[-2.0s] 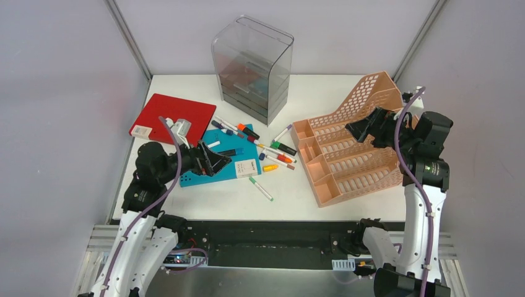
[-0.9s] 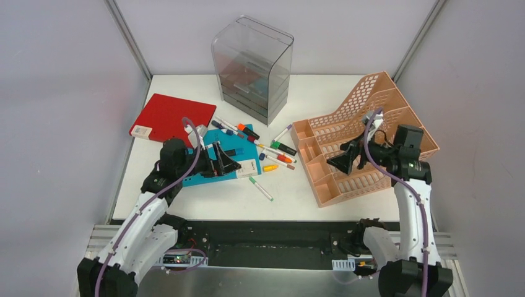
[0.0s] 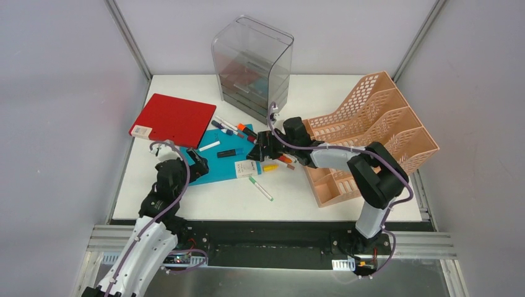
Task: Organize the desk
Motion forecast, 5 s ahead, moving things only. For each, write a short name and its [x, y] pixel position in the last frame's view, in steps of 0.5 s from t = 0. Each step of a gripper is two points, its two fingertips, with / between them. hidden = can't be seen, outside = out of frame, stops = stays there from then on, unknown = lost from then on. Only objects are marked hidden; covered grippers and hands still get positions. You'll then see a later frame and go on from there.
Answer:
teal folder: [217, 156] [217, 156] [217, 156] [217, 156] [217, 156] [219, 154] [222, 151] [228, 146] [233, 143] [239, 143] [244, 143]
black highlighter with orange cap: [248, 131] [248, 131] [248, 131] [248, 131] [248, 131] [249, 128] [245, 119] [221, 115] [214, 111] stops
black highlighter with blue cap: [230, 153] [230, 153] [230, 153] [230, 153] [230, 153] [231, 149] [221, 141] [205, 136] [200, 136] [200, 139] [202, 141]
white marker with teal cap: [207, 147] [207, 147] [207, 147] [207, 147] [207, 147] [208, 146] [207, 143] [200, 138] [195, 141] stops
white marker with red cap: [242, 135] [242, 135] [242, 135] [242, 135] [243, 134] [242, 130] [238, 124] [214, 122] [202, 132] [199, 136] [198, 138]
white marker with black cap: [222, 128] [222, 128] [222, 128] [222, 128] [222, 128] [222, 126] [220, 122] [212, 118] [206, 116] stops
robot's left gripper: [184, 168]/[205, 159] [173, 174]/[191, 160] [177, 179]/[193, 164] [178, 181]/[192, 166] [179, 181]/[191, 168] [182, 180]/[193, 169] [189, 180]/[199, 170] [196, 181]/[206, 172] [203, 180]/[212, 172] [210, 180]/[218, 173] [221, 184]/[229, 178]
robot's right gripper: [246, 157]/[260, 153] [245, 154]/[259, 152] [246, 155]/[259, 154] [247, 160]/[260, 160] [247, 164]/[260, 164] [252, 161]/[258, 161] [259, 149]/[260, 149] [262, 142]/[262, 142] [267, 139]/[267, 139] [273, 142]/[273, 142] [281, 142]/[281, 142]

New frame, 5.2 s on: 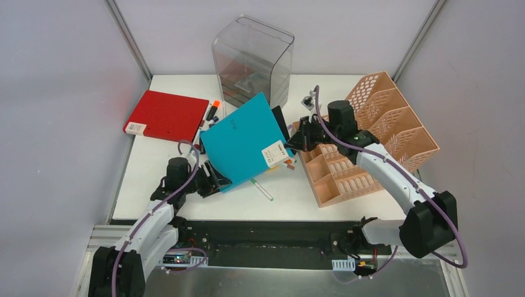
teal folder: [247, 143] [254, 146] stops
robot's left gripper: [224, 186]/[232, 180] [225, 186]/[233, 180] [224, 187]/[234, 180] [221, 187]/[232, 179] [215, 182]/[229, 175] [249, 175]/[267, 190] [261, 158]/[275, 176] [261, 157]/[271, 169] [265, 158]/[268, 162] [266, 157]/[268, 159] [255, 155]/[258, 157]
robot's right gripper: [284, 146]/[284, 146] [293, 152]/[293, 152] [294, 152]/[294, 152] [294, 151]/[294, 151] [294, 151]/[294, 151] [294, 150]/[294, 150] [294, 150]/[294, 150] [293, 149]/[293, 149] [293, 149]/[293, 149] [294, 149]/[295, 149] [300, 154]/[301, 148]

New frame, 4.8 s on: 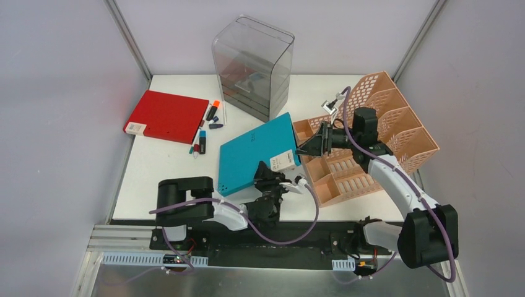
teal folder: [258, 154] [253, 143] [244, 143] [250, 144] [267, 129] [292, 110] [315, 97] [336, 87] [342, 89] [348, 90] [354, 90]
robot's left gripper: [263, 159]/[265, 161] [245, 151]/[250, 153] [228, 149]/[233, 152] [242, 140]/[246, 143] [260, 124]/[264, 128] [287, 93]/[291, 97] [314, 81]/[318, 85] [326, 77]/[329, 80] [333, 82]/[336, 85] [340, 80]/[342, 83] [343, 83]/[345, 86]
robot's right gripper: [295, 151]/[297, 148] [308, 159]/[306, 149] [313, 159]/[311, 148] [317, 157]/[316, 146] [325, 155]/[325, 142] [327, 154]/[331, 140] [332, 156]/[343, 139] stops

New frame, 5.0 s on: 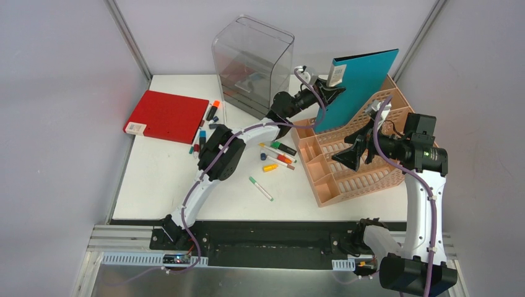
teal folder: [354, 90] [354, 91] [351, 101] stops
robot's left gripper: [343, 83]/[345, 86] [341, 82]/[346, 89] [324, 92]/[337, 106] [301, 105]/[317, 120] [252, 125]/[273, 134] [208, 117]/[228, 119] [190, 115]/[210, 122] [185, 118]/[199, 123] [191, 118]/[201, 123] [193, 121]/[199, 125] [196, 122]/[197, 123]

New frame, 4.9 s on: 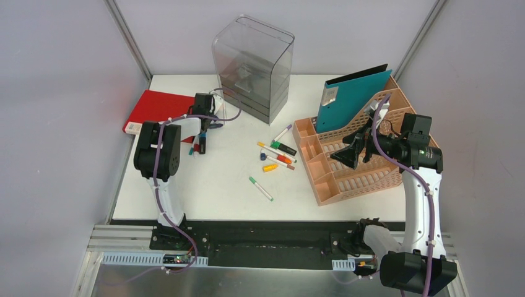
red folder: [165, 117] [167, 117] [176, 119] [187, 124] stops
robot's left gripper: [195, 122]/[197, 124] [198, 121]/[199, 122] [207, 118]/[208, 118] [219, 128]/[219, 128] [224, 135]/[225, 135] [208, 145]/[230, 146] [210, 160]/[222, 151] [207, 163]/[217, 151] [206, 162]/[214, 148] [208, 158]/[213, 144] [212, 153]/[213, 142]

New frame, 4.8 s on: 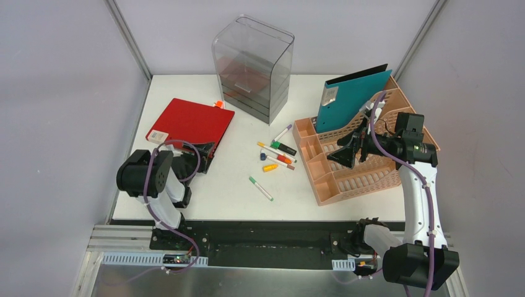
red folder: [190, 125] [189, 125] [188, 125] [189, 120] [191, 114] [211, 103] [232, 103] [252, 102] [272, 104] [290, 113] [304, 120]
robot's left gripper: [212, 154]/[213, 142] [212, 153]/[212, 145] [211, 150]/[211, 147] [202, 144]/[202, 142] [199, 149]/[201, 147] [206, 145]/[208, 144] [210, 141]/[211, 140] [212, 135]/[212, 135] [243, 147]/[243, 148] [259, 147]/[259, 148] [260, 147]/[260, 149]
robot's right gripper: [328, 156]/[337, 142] [328, 156]/[337, 142] [328, 156]/[337, 142] [328, 156]/[337, 142] [328, 156]/[337, 142] [328, 156]/[337, 142] [322, 157]/[327, 146] [319, 155]/[321, 144] [314, 157]/[314, 147] [314, 152]/[315, 143] [319, 150]/[320, 142]

